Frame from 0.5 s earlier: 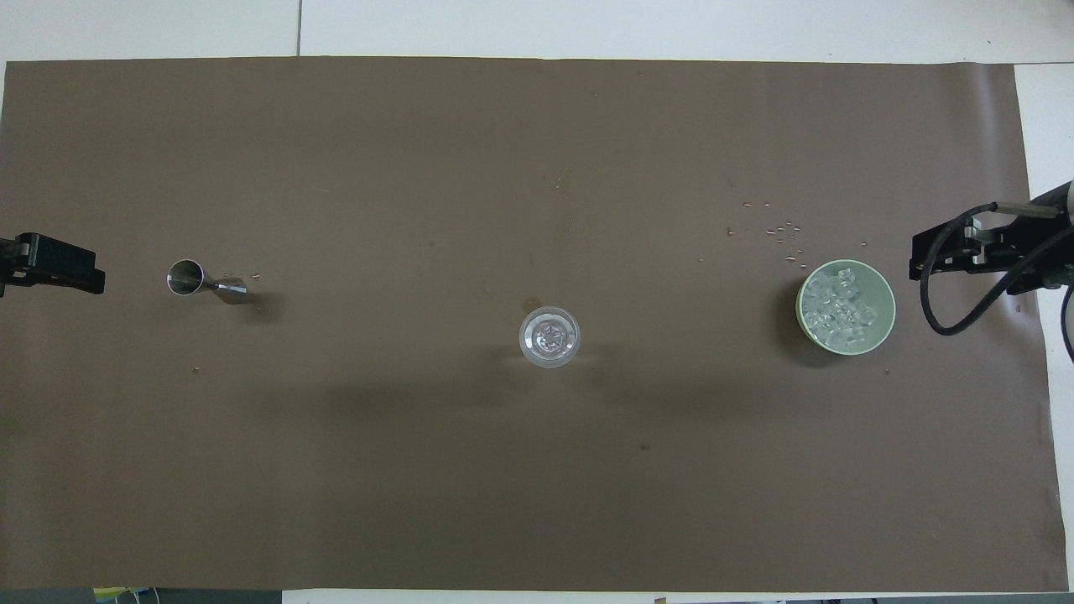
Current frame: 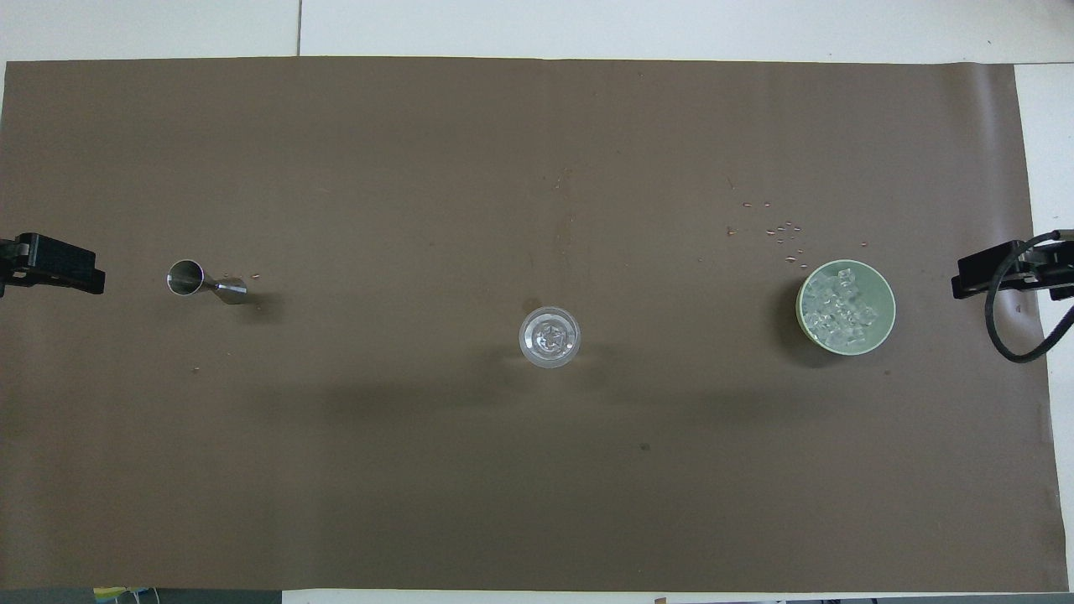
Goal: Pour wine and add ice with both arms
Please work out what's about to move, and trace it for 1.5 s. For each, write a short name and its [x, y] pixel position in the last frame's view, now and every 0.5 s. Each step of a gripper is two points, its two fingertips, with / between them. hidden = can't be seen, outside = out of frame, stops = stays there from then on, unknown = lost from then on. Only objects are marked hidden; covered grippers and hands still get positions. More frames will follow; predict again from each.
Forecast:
robot's right gripper: [1053, 288]/[961, 287] [1050, 288]/[958, 288] [1066, 278]/[973, 277] outside/[989, 275]

